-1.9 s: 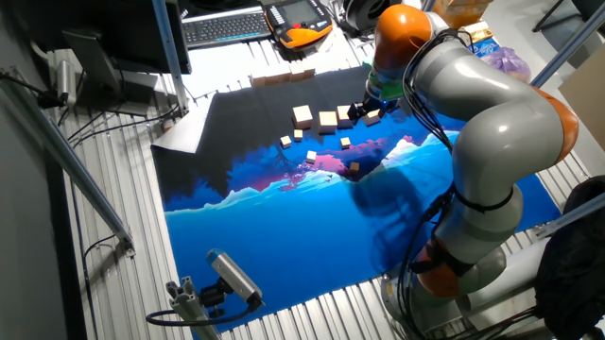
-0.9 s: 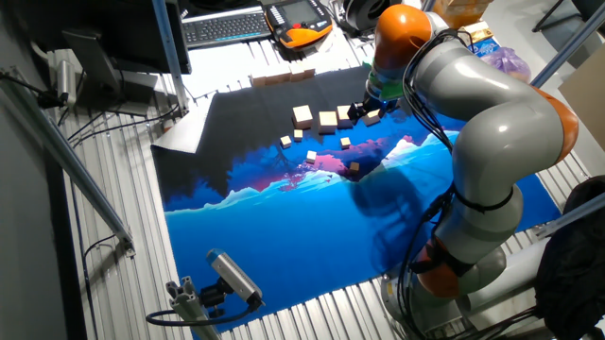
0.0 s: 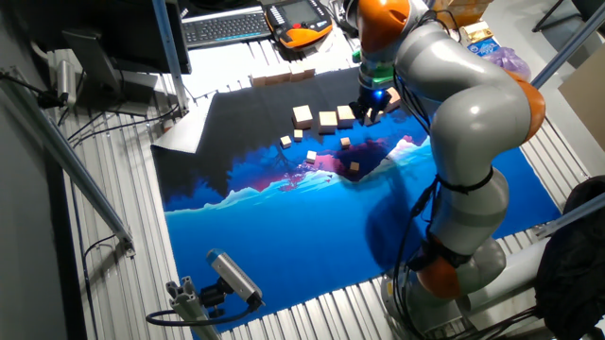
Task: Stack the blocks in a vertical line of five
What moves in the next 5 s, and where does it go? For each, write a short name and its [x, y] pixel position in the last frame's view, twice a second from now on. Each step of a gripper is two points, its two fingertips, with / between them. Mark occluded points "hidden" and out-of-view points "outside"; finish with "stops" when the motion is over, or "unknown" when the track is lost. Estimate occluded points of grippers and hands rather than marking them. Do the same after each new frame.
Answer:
gripper: [361, 123]/[369, 121] [365, 122]/[365, 122] [365, 122]/[365, 122] [365, 122]/[365, 122] [365, 122]/[365, 122] [365, 122]/[365, 122] [364, 114]/[371, 112] [368, 105]/[377, 102] [363, 104]/[379, 99] [367, 104]/[381, 98] [371, 103]/[377, 100]

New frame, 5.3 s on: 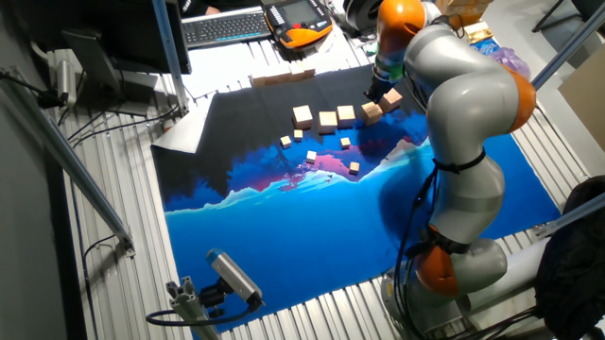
large wooden cube: [389, 100] [389, 100] [389, 100] [389, 100] [389, 100] [389, 100] [391, 100] [396, 101] [401, 108] [403, 115] [405, 122]
gripper: [373, 102]/[374, 101] [375, 94]/[381, 90] [377, 92]/[390, 83] [379, 93]/[396, 82] [380, 96]/[397, 85] [382, 99]/[395, 91] [384, 100]/[394, 93] [390, 102]/[400, 94] [398, 113]/[408, 105] [401, 123]/[412, 115] [398, 124]/[409, 117]

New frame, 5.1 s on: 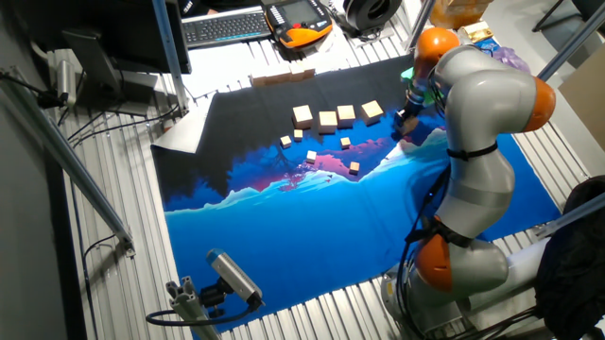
large wooden cube: [372, 113] [372, 113] [372, 113] [372, 113] [372, 113] [372, 113] [372, 113] [373, 113] [383, 112] [398, 107] [408, 105]
gripper: [398, 124]/[409, 117] [396, 124]/[410, 117] [393, 119]/[412, 110] [381, 109]/[399, 103] [370, 109]/[387, 103] [364, 111]/[381, 106] [361, 113]/[381, 106] [365, 114]/[378, 109] [376, 111]/[388, 104] [390, 108]/[402, 101] [400, 107]/[412, 99]

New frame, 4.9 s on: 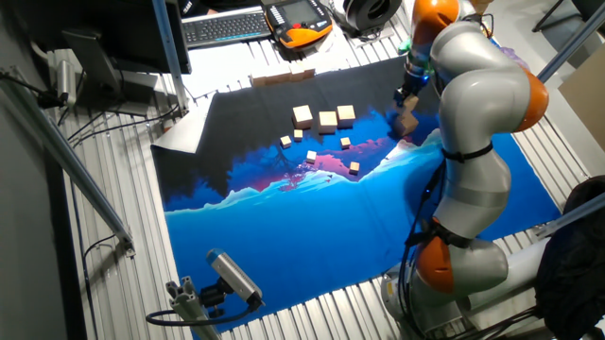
large wooden cube: [406, 103] [411, 109] [410, 111] stops
gripper: [399, 105]/[410, 97] [404, 110]/[417, 104] [401, 114]/[414, 107] [403, 115]/[415, 108] [403, 116]/[415, 109] [403, 116]/[416, 110] [402, 116]/[416, 110] [401, 116]/[417, 110] [401, 116]/[417, 109] [401, 108]/[418, 101] [387, 97]/[404, 91]

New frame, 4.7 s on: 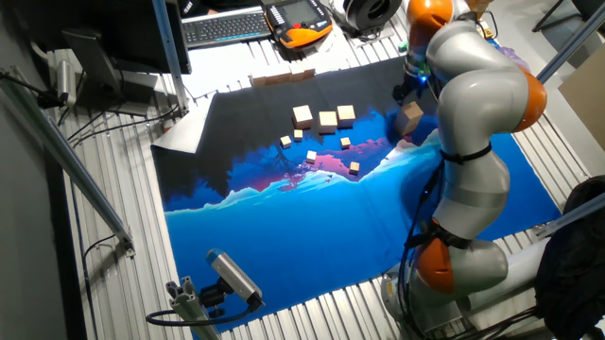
gripper: [397, 103]/[414, 96] [378, 93]/[395, 88] [365, 96]/[381, 92] [367, 96]/[379, 93] [366, 96]/[379, 93] [353, 98]/[373, 93] [341, 99]/[364, 96] [336, 102]/[358, 100] [333, 106]/[355, 105] [333, 112]/[355, 110] [337, 115]/[354, 113]

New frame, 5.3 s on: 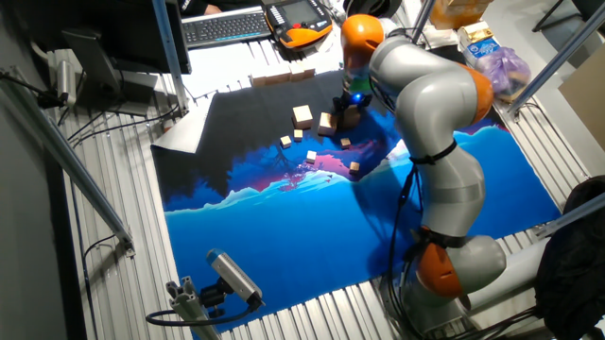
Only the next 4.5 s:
large wooden cube: [349, 117] [363, 110] [382, 103] [390, 96] [399, 95] [407, 94] [411, 95] [413, 99] [415, 102] [417, 105]
gripper: [340, 115]/[355, 112] [354, 110]/[368, 107] [372, 103]/[386, 99] [381, 94]/[395, 91] [381, 94]/[396, 90] [394, 92]/[408, 86] [404, 95]/[418, 88] [405, 99]/[418, 93] [404, 104]/[417, 98] [406, 105]/[419, 99]

